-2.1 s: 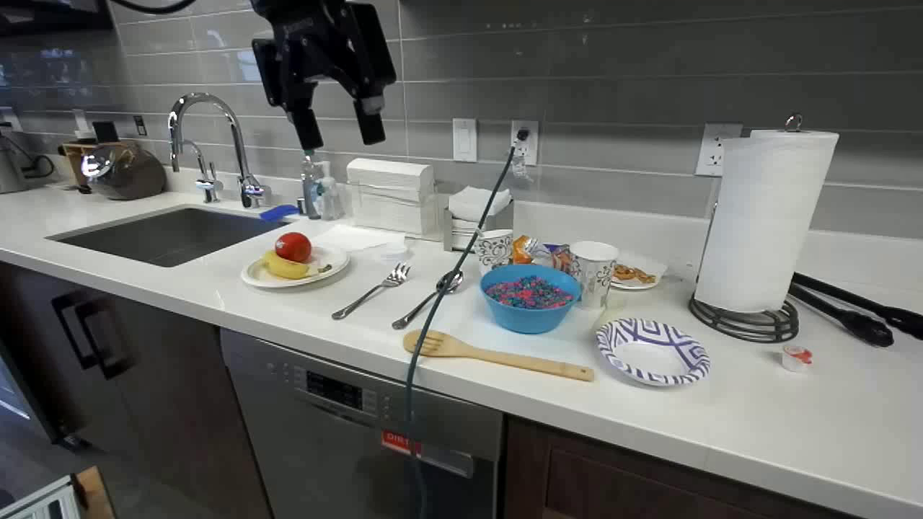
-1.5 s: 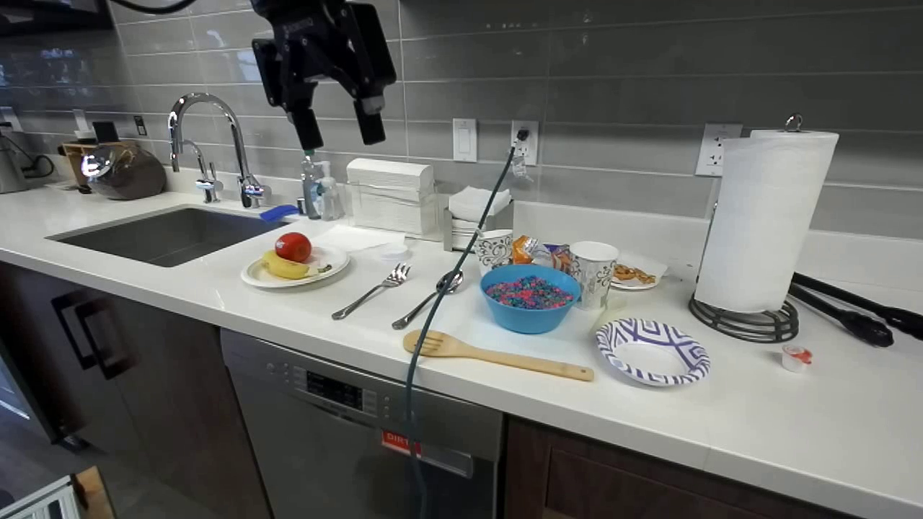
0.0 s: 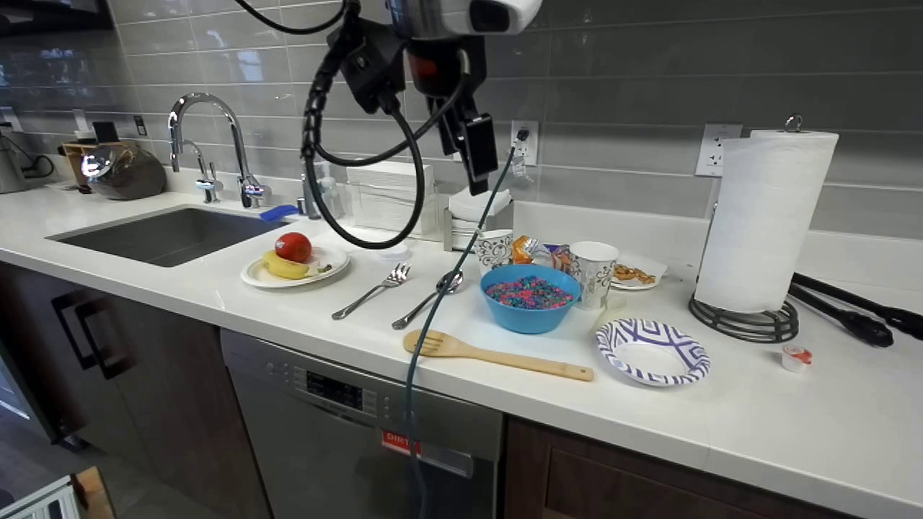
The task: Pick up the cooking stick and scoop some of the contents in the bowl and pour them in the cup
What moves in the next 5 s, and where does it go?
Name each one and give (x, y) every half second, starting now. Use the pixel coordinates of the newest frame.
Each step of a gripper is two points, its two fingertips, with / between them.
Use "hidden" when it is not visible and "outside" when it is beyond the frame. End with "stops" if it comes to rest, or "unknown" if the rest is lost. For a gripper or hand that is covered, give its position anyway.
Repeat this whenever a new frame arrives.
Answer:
gripper: (478, 193)/(451, 157) (506, 208)/(484, 170) (518, 236)/(501, 194) (515, 290)/(512, 247) (489, 320)/(496, 282) (478, 343)/(490, 307) (481, 344)/(492, 308) (487, 329)/(495, 293) (471, 337)/(481, 301) (479, 355)/(489, 318) (480, 358)/(490, 321)

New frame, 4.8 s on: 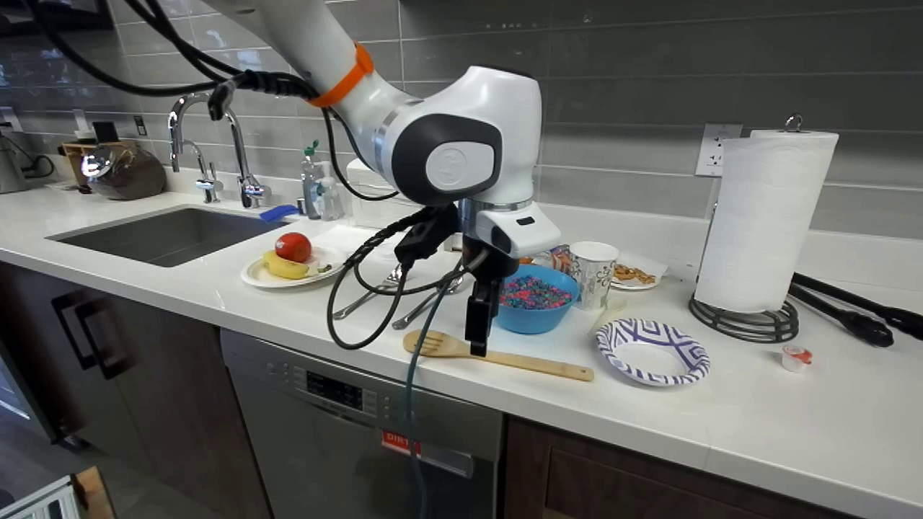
wooden slotted spoon: (493, 356) (493, 356) (493, 356) (493, 357) (496, 359) (513, 356) (531, 353) (557, 346) (629, 271) (673, 210) (663, 218)
gripper: (480, 355)/(490, 317) (484, 364)/(491, 338) (494, 371)/(499, 347) (498, 376)/(502, 350) (499, 370)/(501, 358) (495, 368)/(497, 358) (505, 358)/(508, 349) (551, 359)/(557, 350) (614, 290)/(619, 278) (668, 208)/(669, 197) (659, 232)/(661, 221)

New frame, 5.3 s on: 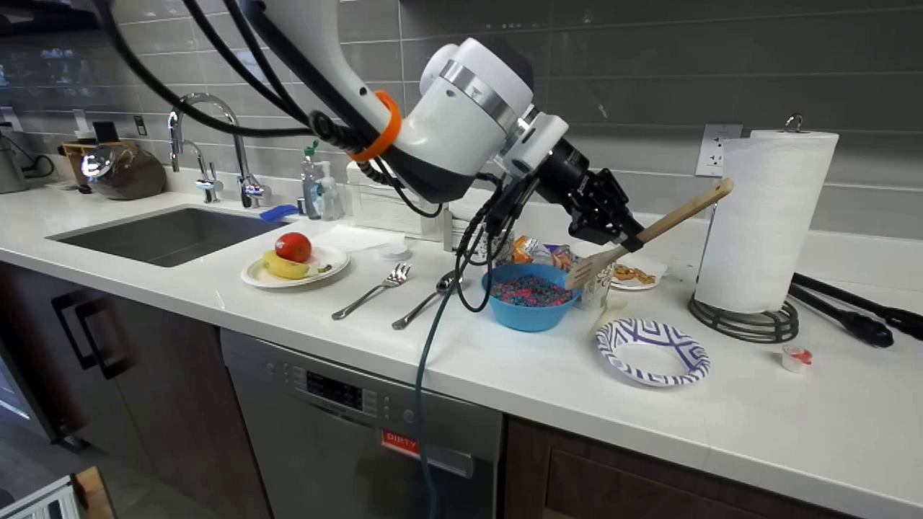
wooden slotted spoon: (645, 236) (624, 251) (612, 255) (606, 261) (607, 274) (605, 286) (605, 297) (603, 305) (598, 305) (593, 300) (589, 296)
gripper: (639, 246)/(642, 235) (621, 259)/(623, 249) (606, 263)/(608, 254) (599, 271)/(602, 261) (597, 283)/(601, 273) (591, 295)/(597, 285) (588, 306)/(595, 295) (587, 311)/(595, 299) (582, 314)/(590, 304) (581, 309)/(590, 298) (581, 300)/(591, 291)

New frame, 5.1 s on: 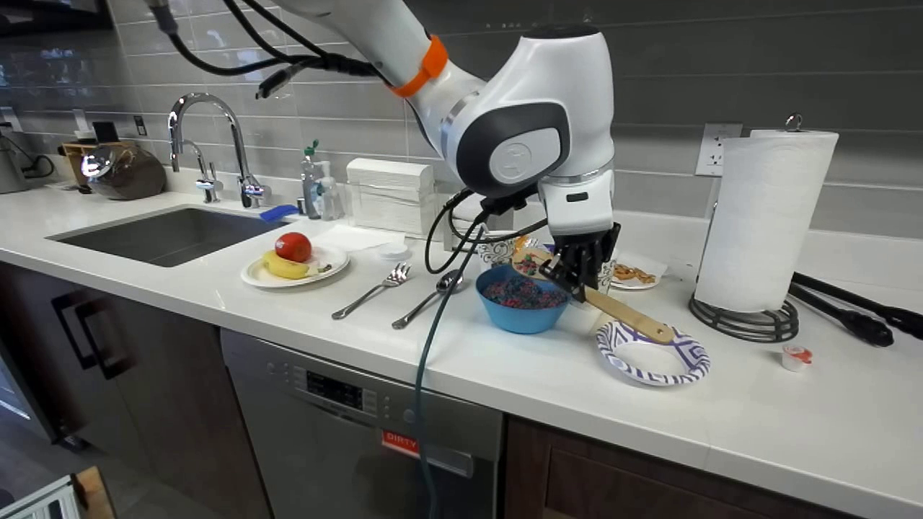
wooden slotted spoon: (588, 296) (594, 285) (629, 261) (649, 248) stops
gripper: (579, 300)/(590, 291) (585, 292)/(596, 283) (616, 265)/(628, 257) (635, 252)/(648, 244) stops

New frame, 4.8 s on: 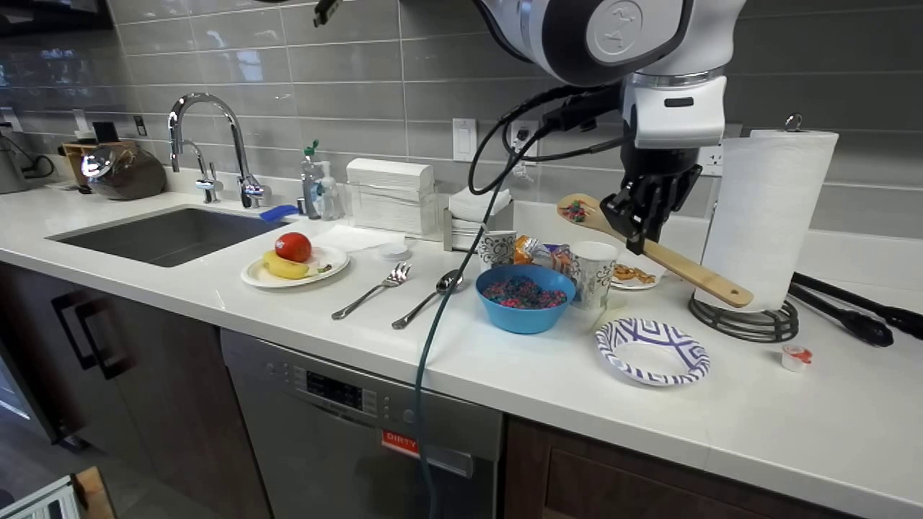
wooden slotted spoon: (650, 249) (639, 250) (645, 254) (663, 249) (681, 244) (696, 232) (692, 213) (687, 214) (678, 213) (668, 210) (672, 201)
gripper: (636, 253)/(649, 245) (625, 255)/(636, 247) (634, 259)/(645, 251) (661, 268)/(673, 260) (669, 249)/(681, 241) (682, 238)/(695, 229) (679, 219)/(690, 209) (672, 218)/(683, 208) (665, 222)/(675, 212) (657, 219)/(666, 208) (669, 220)/(677, 209)

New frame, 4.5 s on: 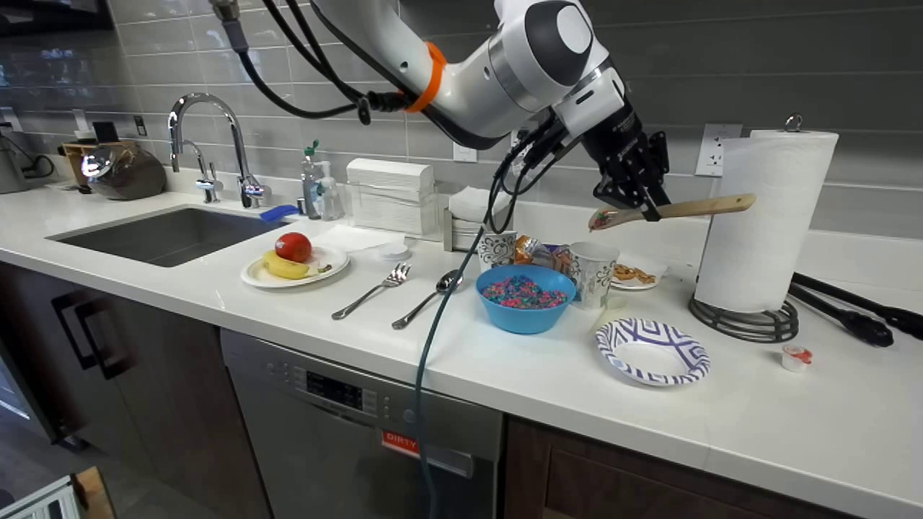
wooden slotted spoon: (668, 211) (672, 201) (676, 192) (678, 183) (679, 174) (670, 137) (664, 159) (655, 198) (646, 238) (618, 256) (588, 264)
gripper: (656, 219)/(665, 209) (669, 220)/(677, 209) (668, 206)/(675, 194) (669, 192)/(673, 179) (668, 187)/(671, 173) (662, 150)/(662, 136) (656, 165)/(655, 152) (663, 224)/(665, 211) (640, 250)/(645, 239) (610, 265)/(616, 256) (583, 271)/(589, 264)

